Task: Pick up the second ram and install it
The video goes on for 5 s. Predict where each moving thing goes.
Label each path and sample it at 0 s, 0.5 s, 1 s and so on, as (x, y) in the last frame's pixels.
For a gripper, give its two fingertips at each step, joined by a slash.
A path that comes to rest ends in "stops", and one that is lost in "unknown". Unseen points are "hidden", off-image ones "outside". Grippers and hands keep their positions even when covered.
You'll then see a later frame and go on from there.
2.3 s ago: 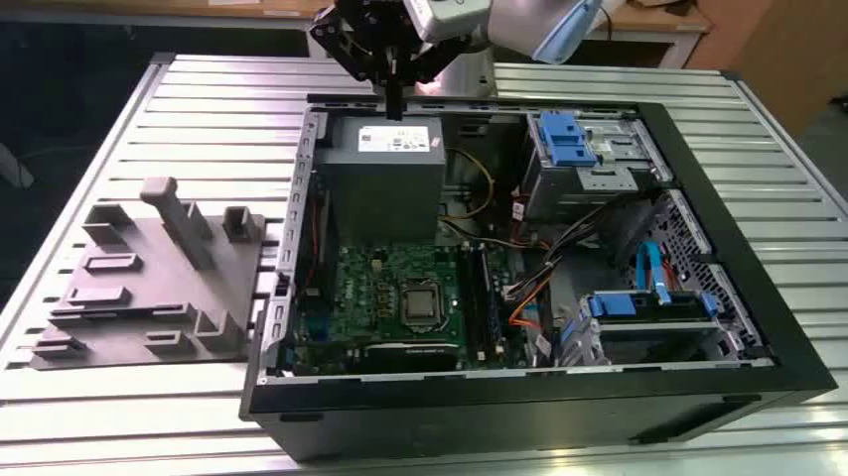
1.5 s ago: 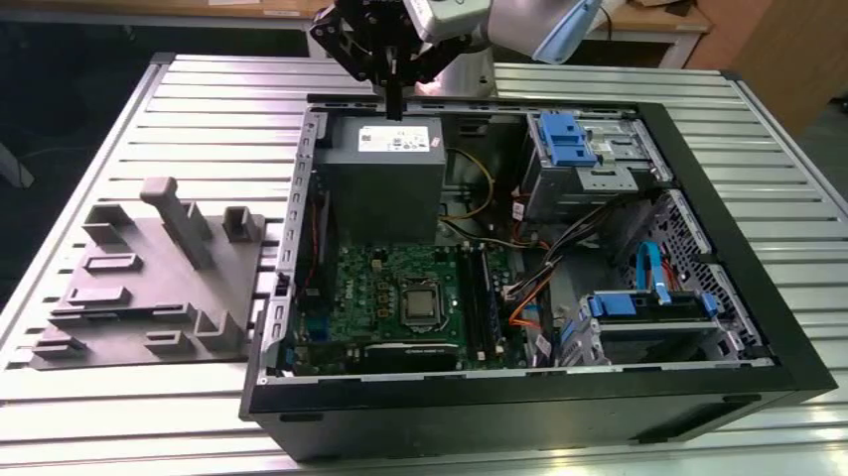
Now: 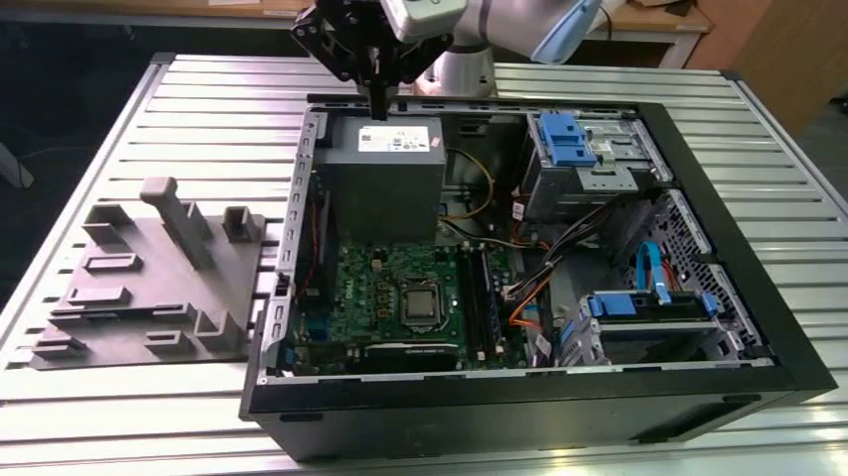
gripper: (382, 122)/(381, 122) (370, 122)/(370, 122) (355, 122)/(354, 122) (338, 123)/(338, 123) (327, 123)/(327, 123) (314, 123)/(313, 123) (298, 124)/(298, 124) (285, 124)/(285, 124) (271, 125)/(271, 125) (255, 126)/(255, 126) (240, 126)/(240, 126)

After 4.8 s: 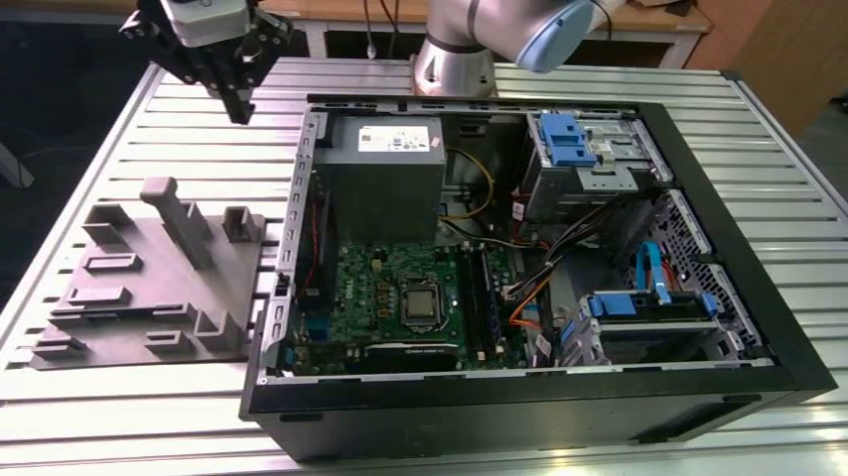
gripper: (246, 126)/(246, 126) (230, 126)/(230, 126) (214, 127)/(214, 127) (196, 128)/(196, 128) (178, 129)/(178, 129) (156, 130)/(156, 130) (141, 132)/(141, 132) (132, 134)/(132, 134) (121, 136)/(120, 136) (110, 138)/(110, 138) (109, 139)/(108, 139)

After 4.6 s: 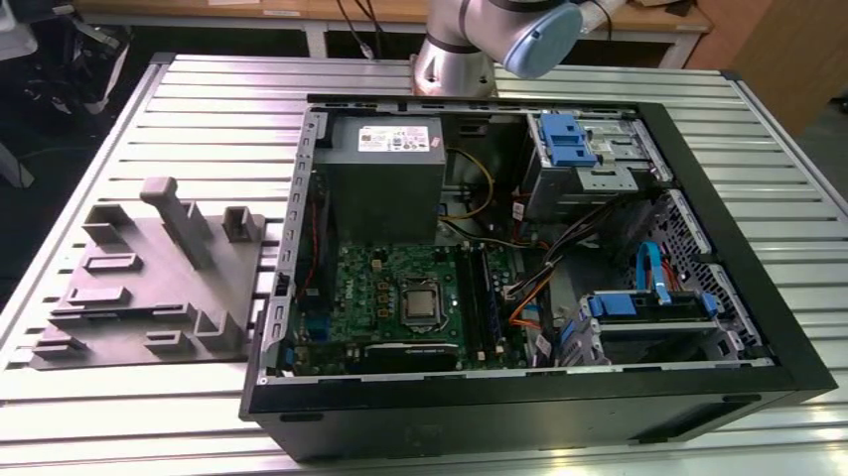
gripper: (109, 139)/(109, 139) (109, 139)/(108, 139) (108, 144)/(108, 144) (106, 153)/(106, 153) (105, 163)/(104, 163) (103, 175)/(103, 175) (103, 187)/(103, 187) (104, 198)/(104, 198) (103, 209)/(103, 209) (102, 222)/(102, 222) (103, 233)/(103, 233)

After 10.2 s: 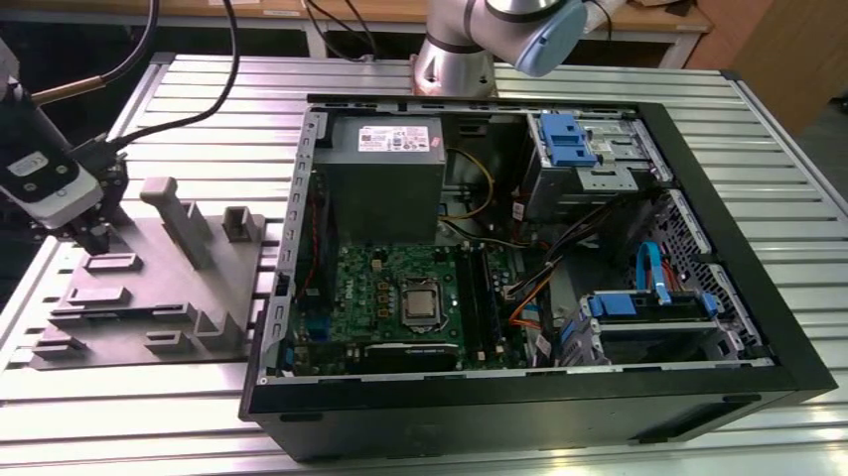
gripper: (107, 254)/(107, 254) (108, 255)/(107, 255) (108, 257)/(108, 257) (109, 258)/(109, 259) (110, 260)/(109, 260) (110, 262)/(110, 262) (111, 264)/(111, 265) (113, 267)/(112, 267) (114, 269)/(114, 269) stops

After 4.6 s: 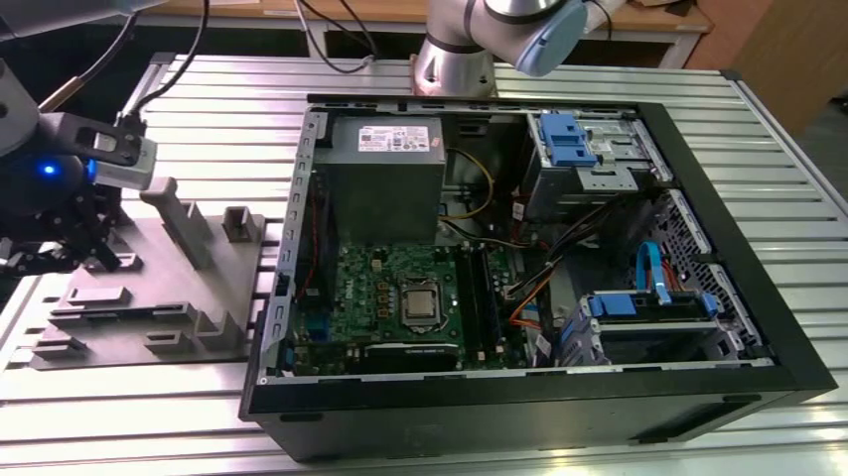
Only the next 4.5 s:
gripper: (115, 272)/(115, 272) (116, 274)/(116, 274) (117, 276)/(117, 276) (118, 278)/(118, 279) (119, 280)/(119, 280) (120, 280)/(120, 280) (122, 282)/(122, 282) (120, 288)/(120, 288) (119, 298)/(119, 298) (118, 304)/(118, 305)

